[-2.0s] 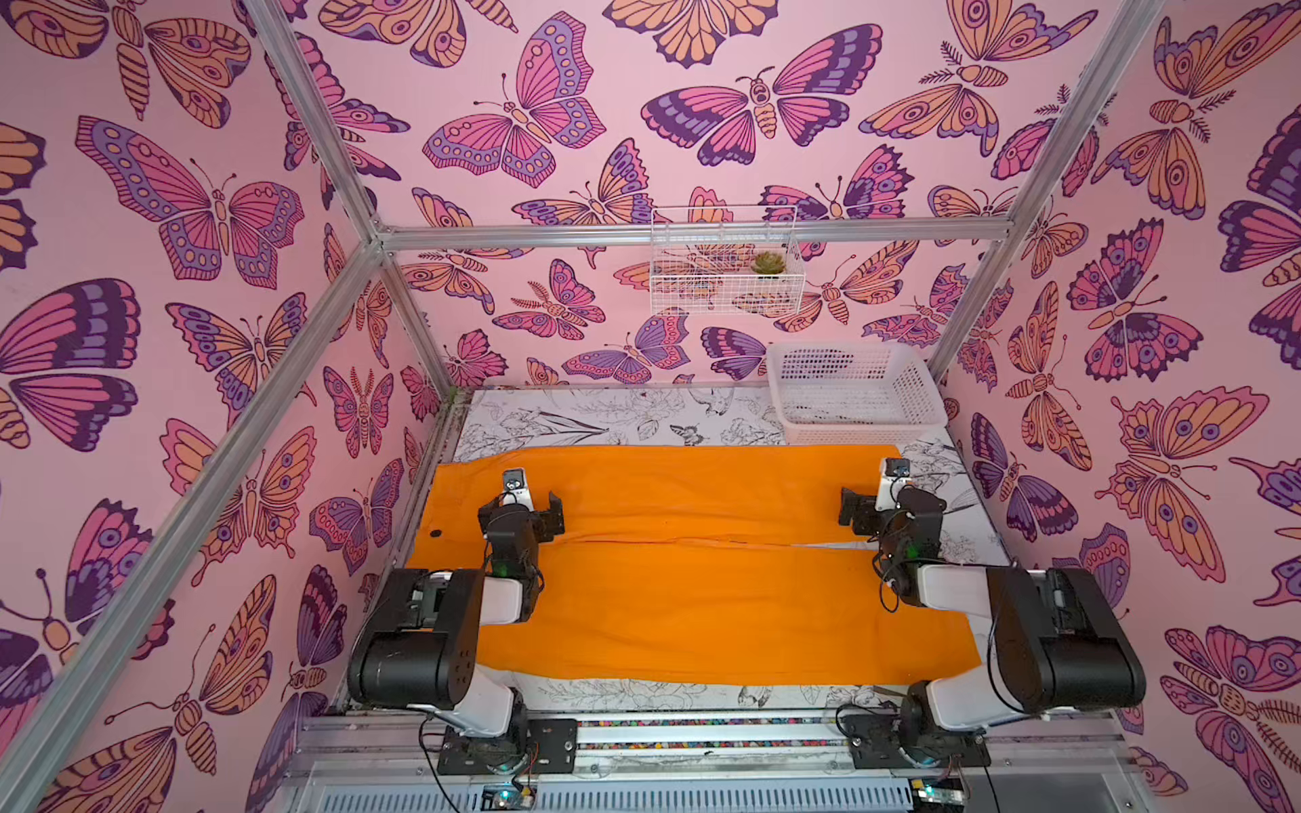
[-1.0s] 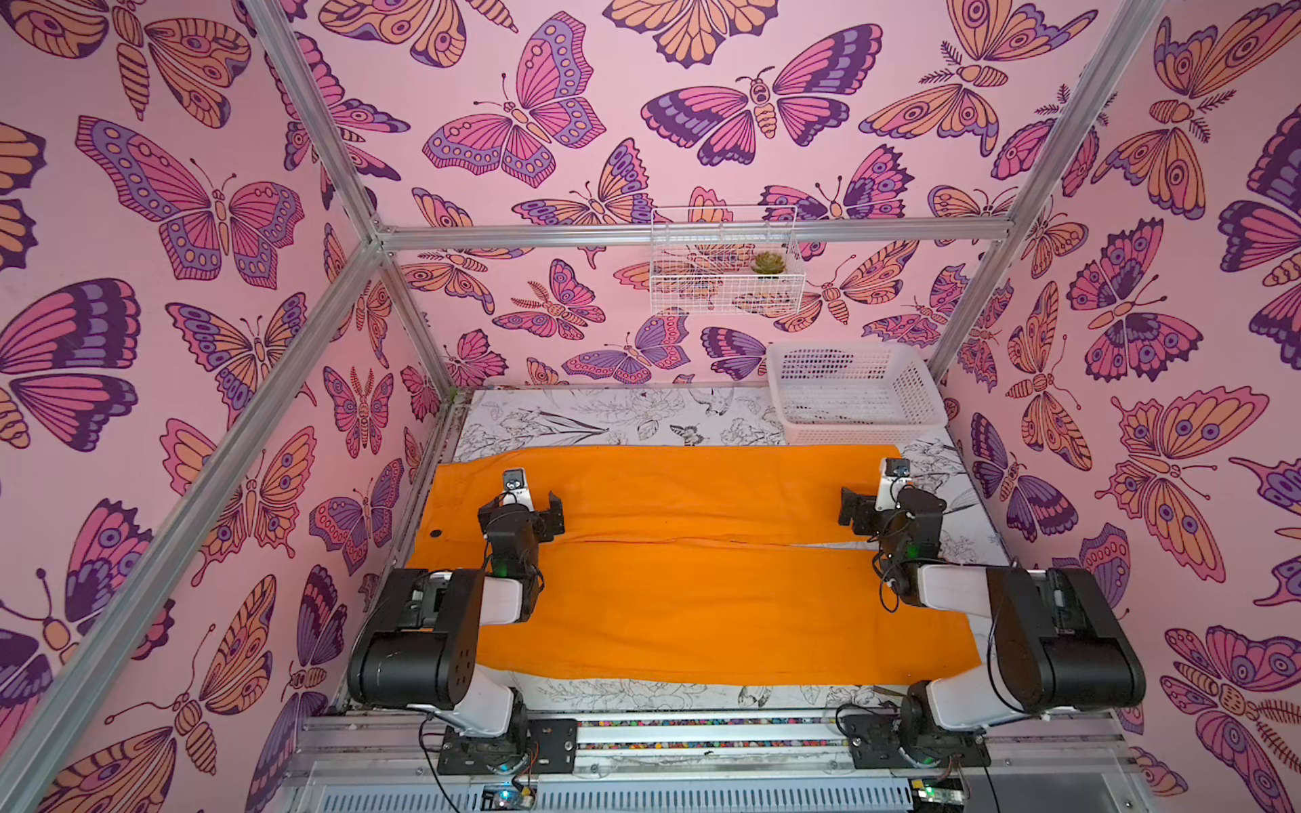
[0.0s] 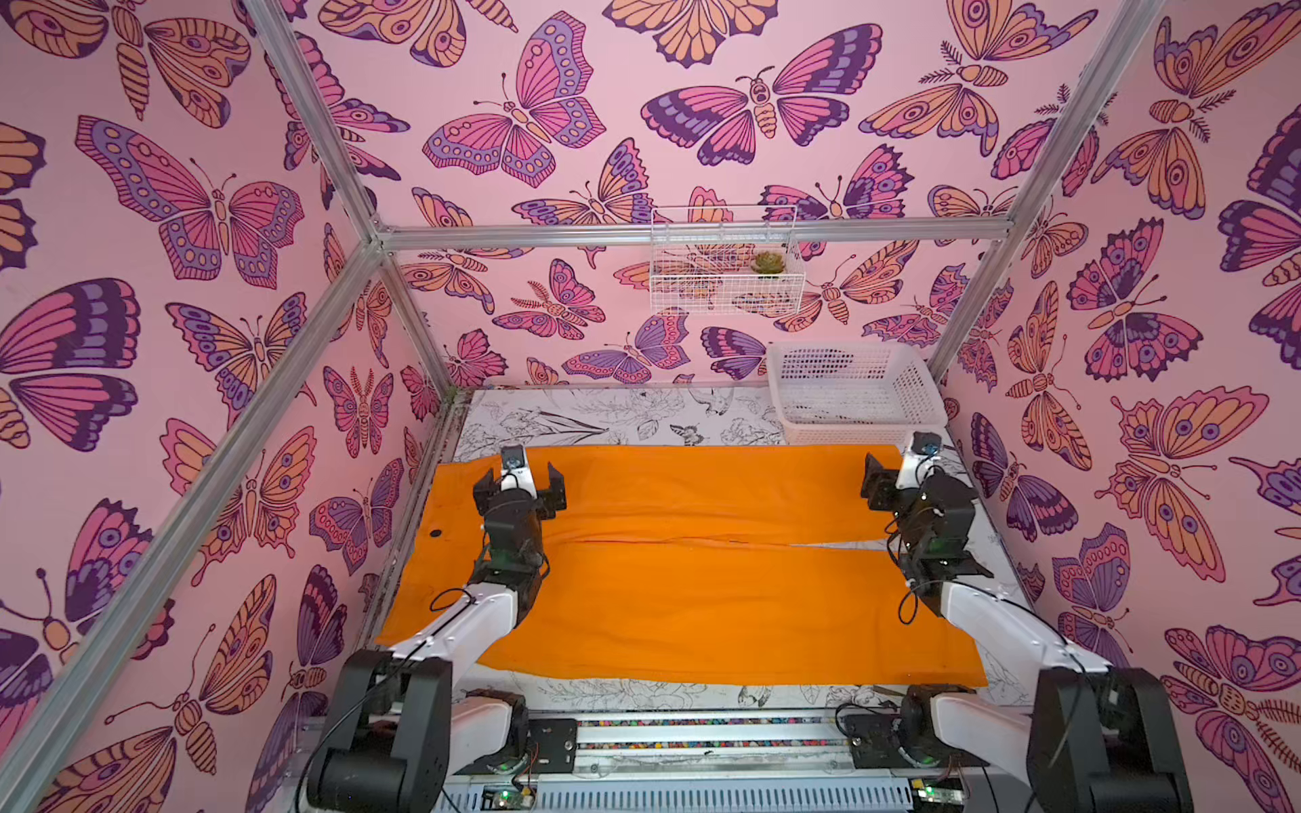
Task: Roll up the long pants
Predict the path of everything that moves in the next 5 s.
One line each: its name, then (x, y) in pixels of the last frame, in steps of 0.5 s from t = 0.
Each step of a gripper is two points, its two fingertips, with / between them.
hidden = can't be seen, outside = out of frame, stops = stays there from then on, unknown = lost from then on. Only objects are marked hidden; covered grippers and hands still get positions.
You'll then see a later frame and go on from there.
robot's left gripper: (492, 470)/(545, 463) (442, 447)/(487, 427) (427, 455)/(468, 434) (418, 475)/(453, 452) (431, 471)/(457, 455) (438, 479)/(461, 462) (448, 466)/(449, 466) stops
robot's right gripper: (868, 456)/(908, 458) (885, 435)/(922, 442) (885, 462)/(910, 475) (876, 469)/(897, 481) (876, 475)/(895, 488) (878, 475)/(896, 487) (878, 476)/(896, 488) (894, 460)/(915, 470) (891, 462)/(913, 470) (887, 451)/(913, 460) (892, 454)/(892, 454)

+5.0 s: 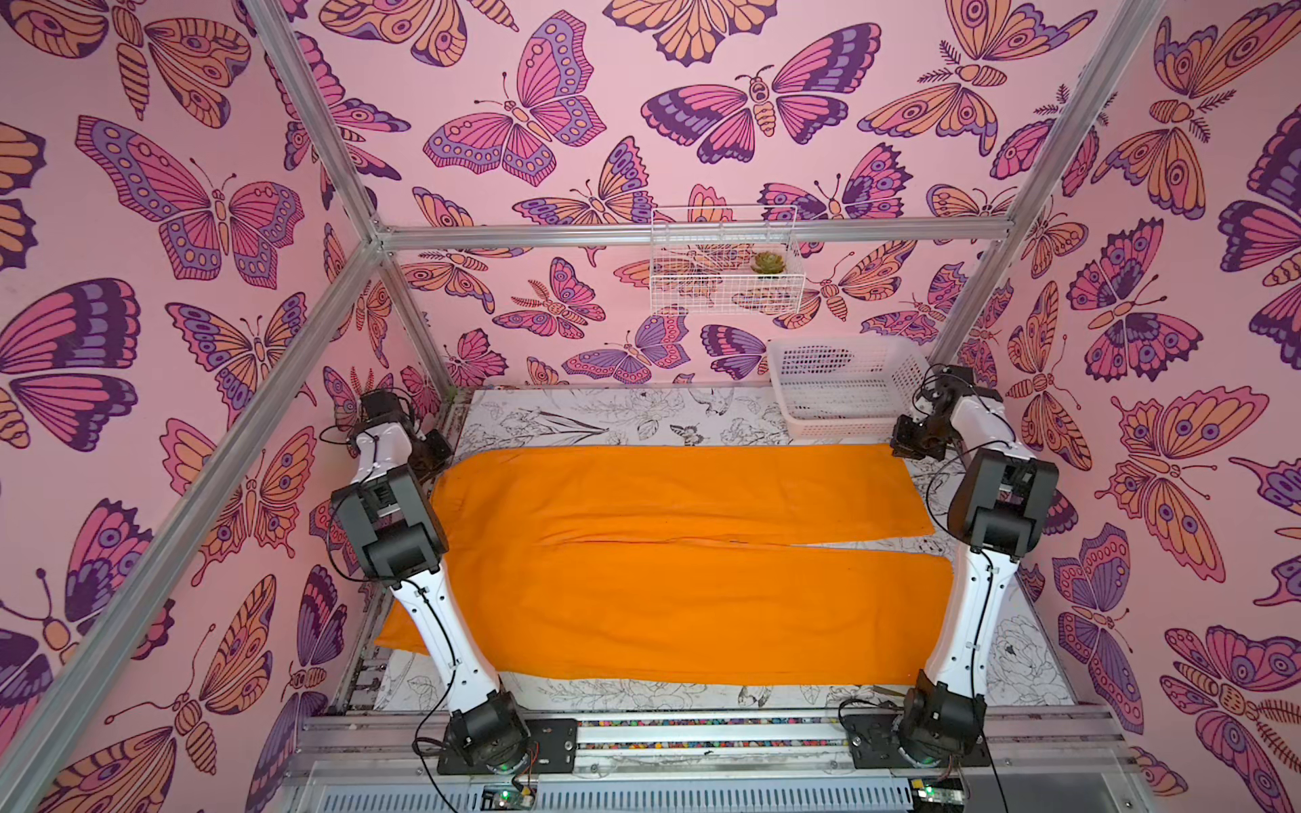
white plastic basket: (856, 388) (862, 398) (862, 398) (872, 398) (883, 404) (891, 403) stops
robot's right gripper: (892, 454)/(892, 454) (888, 463)/(904, 471) (888, 473)/(904, 480) (883, 499)/(897, 505) (880, 521)/(895, 527) (892, 481)/(910, 489) (898, 467)/(915, 474) (901, 473)/(920, 481) (888, 495)/(905, 502) (892, 497)/(911, 504) (898, 502)/(900, 503)

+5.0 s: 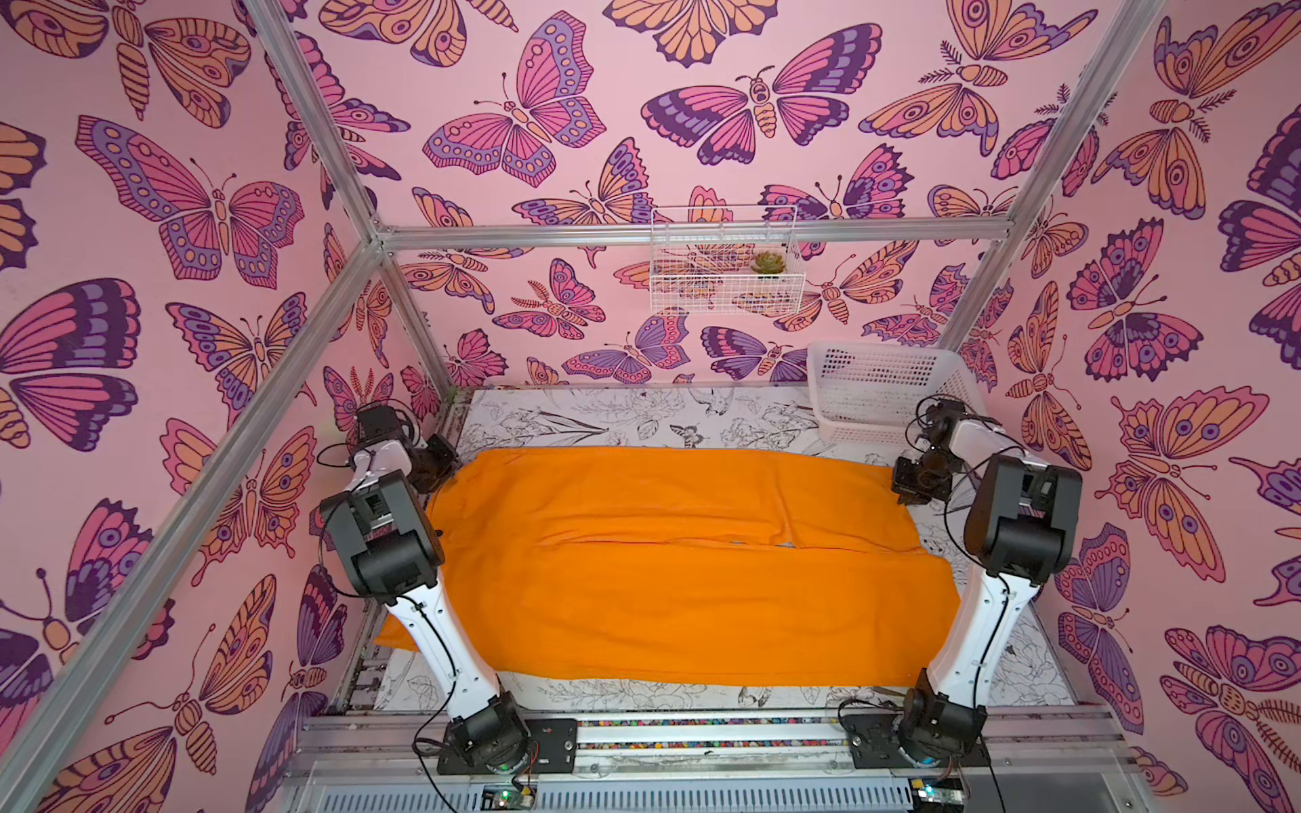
orange long pants: (675, 569) (679, 561) (694, 532) (705, 517) (709, 522) (713, 532) (729, 514) (741, 543) (750, 555) (751, 543) (751, 512)
robot's left gripper: (461, 464)/(461, 463) (483, 424)/(484, 424) (536, 332)/(537, 331) (527, 327)/(527, 326) (471, 372)/(471, 371) (509, 349)/(509, 348) (573, 314)/(573, 314) (473, 404)/(473, 403) (472, 426)/(472, 425) (476, 414)/(476, 414) (545, 323)/(546, 322)
robot's right gripper: (898, 502)/(900, 503) (914, 477)/(916, 477) (973, 462)/(975, 463) (990, 451)/(992, 452) (955, 498)/(957, 499) (960, 505)/(961, 506) (1028, 454)/(1030, 456) (963, 536)/(965, 537) (980, 545)/(982, 547) (1001, 499)/(1003, 500) (1069, 455)/(1071, 457)

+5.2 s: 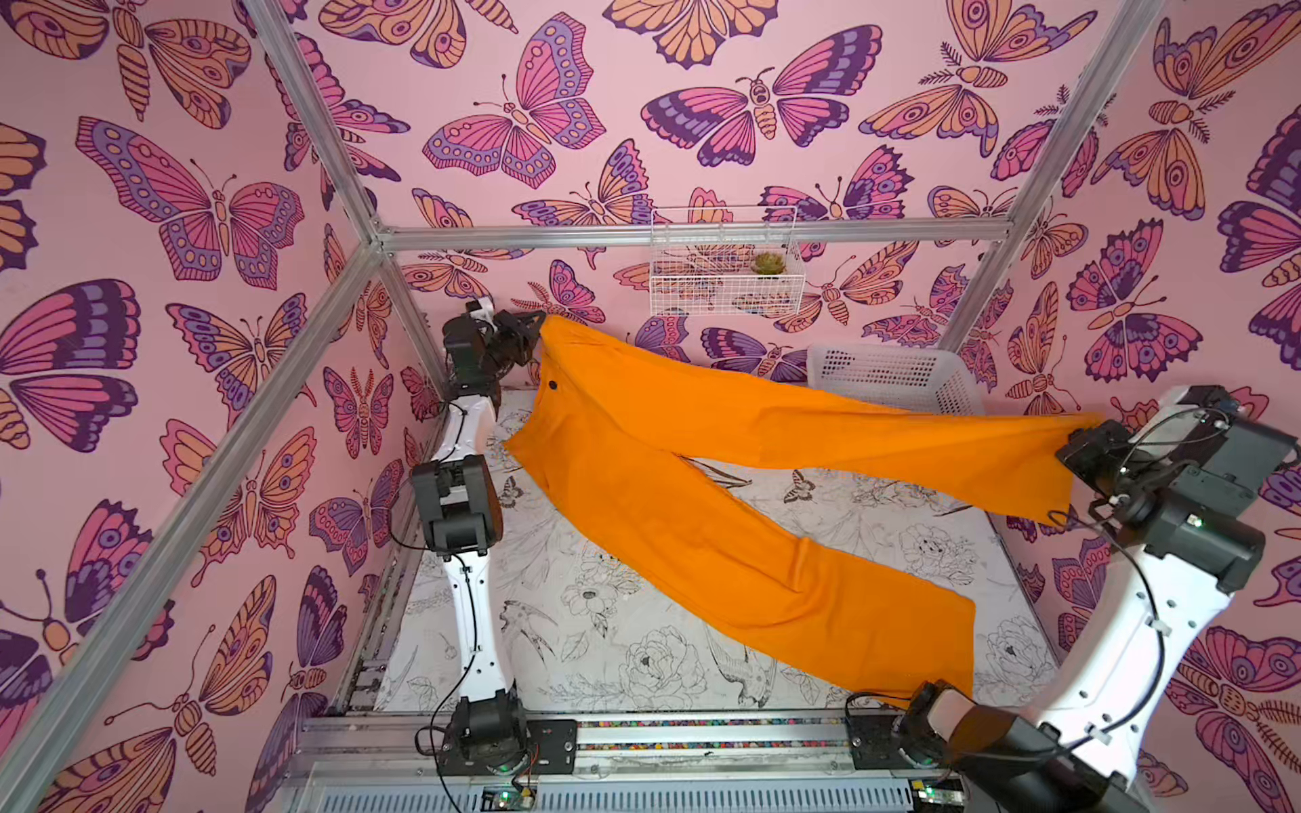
orange long pants: (752, 498) (764, 555) (768, 557) (734, 557) (734, 557) (734, 557) (734, 557) (734, 555) (728, 537) (720, 514) (720, 514)
robot's left gripper: (543, 313)/(543, 312) (471, 423)/(471, 423) (472, 431)/(472, 431) (466, 442)/(466, 441) (457, 423)/(453, 410) (451, 402)/(451, 388) (518, 394)/(522, 390) (530, 462)/(531, 462) (529, 492)/(529, 492) (530, 525)/(530, 525) (554, 462)/(563, 456)
robot's right gripper: (1076, 433)/(1078, 434) (994, 518)/(996, 519) (1019, 573)/(1032, 582) (1010, 549)/(1025, 560) (952, 523)/(968, 532) (904, 458)/(922, 460) (817, 535)/(823, 535) (775, 578)/(775, 578) (764, 542)/(764, 542) (824, 492)/(824, 492) (808, 499)/(822, 499)

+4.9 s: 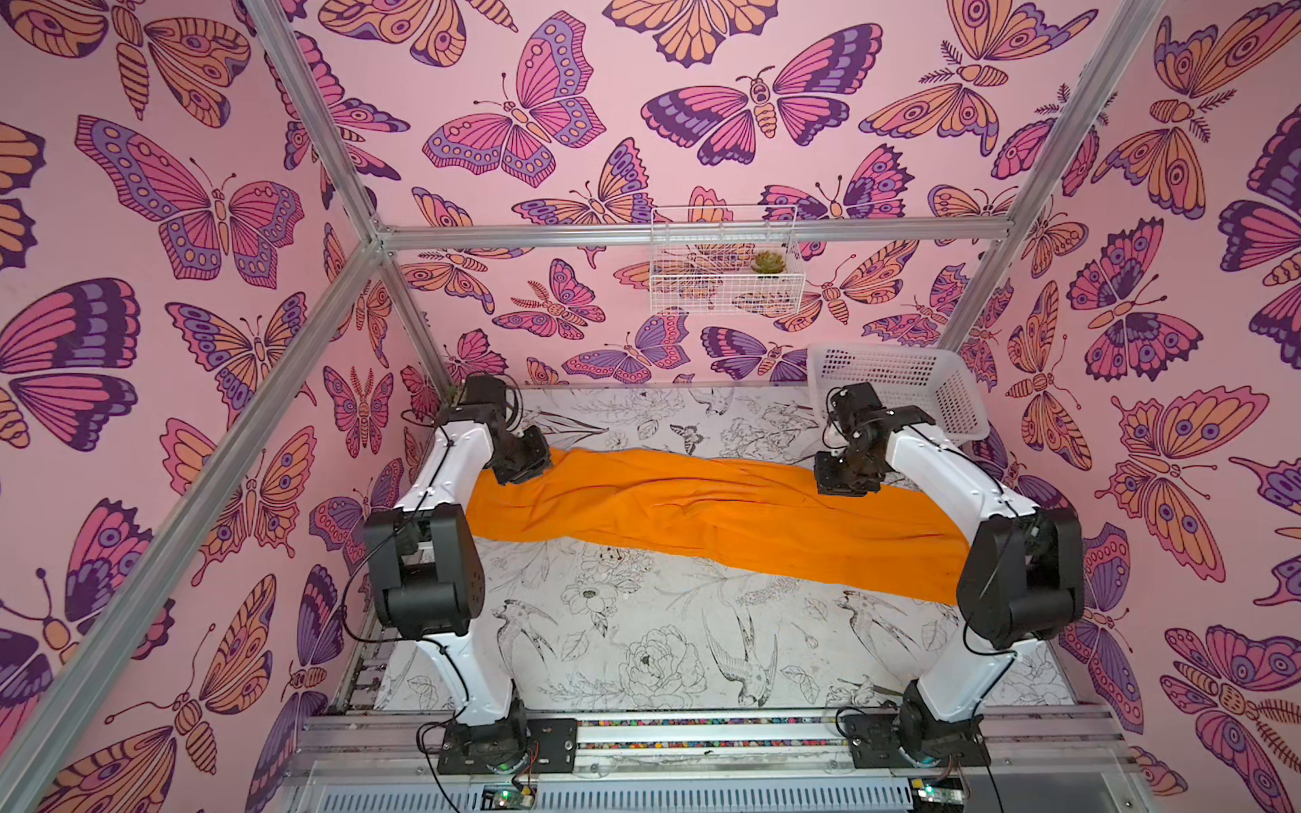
robot's left gripper: (543, 471)/(552, 465) (560, 479)/(569, 474) (561, 488)/(568, 483) (557, 495)/(563, 491) (551, 503)/(556, 499) (517, 502)/(522, 497) (500, 501)/(504, 496) stops
robot's right gripper: (818, 492)/(832, 493) (799, 513)/(813, 511) (800, 519)/(813, 517) (812, 519)/(812, 519) (831, 530)/(831, 530) (832, 577)/(842, 578) (882, 522)/(903, 528) (886, 506)/(906, 514) (887, 519)/(888, 519) (925, 455)/(926, 455) (949, 456)/(949, 457)

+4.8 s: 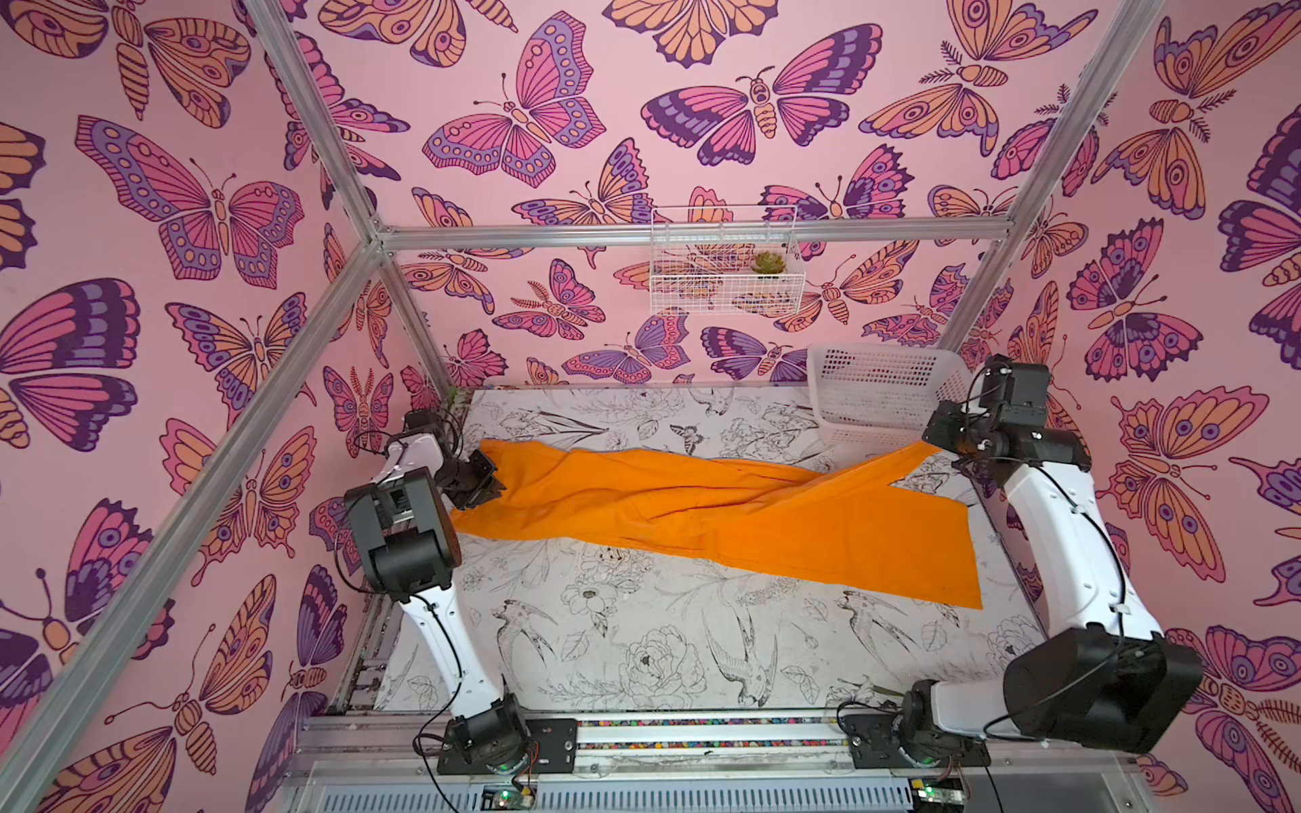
orange long pants: (722, 512) (720, 515) (720, 516) (720, 518) (720, 522) (721, 524) (722, 524) (722, 524) (719, 523) (727, 523) (773, 528)
robot's left gripper: (502, 493)/(506, 487) (504, 492)/(508, 487) (504, 493)/(509, 487) (505, 493)/(509, 487) (504, 493)/(509, 488) (514, 457)/(520, 451) (517, 476)/(522, 471) (517, 480)/(522, 476) stops
robot's right gripper: (943, 426)/(944, 426) (967, 517)/(968, 517) (967, 466)/(968, 466) (969, 550)/(969, 551) (963, 574)/(971, 583) (968, 537)/(984, 553) (955, 554)/(986, 582) (953, 564)/(982, 591) (942, 557)/(960, 569) (939, 554)/(942, 556) (1023, 524)/(1027, 526)

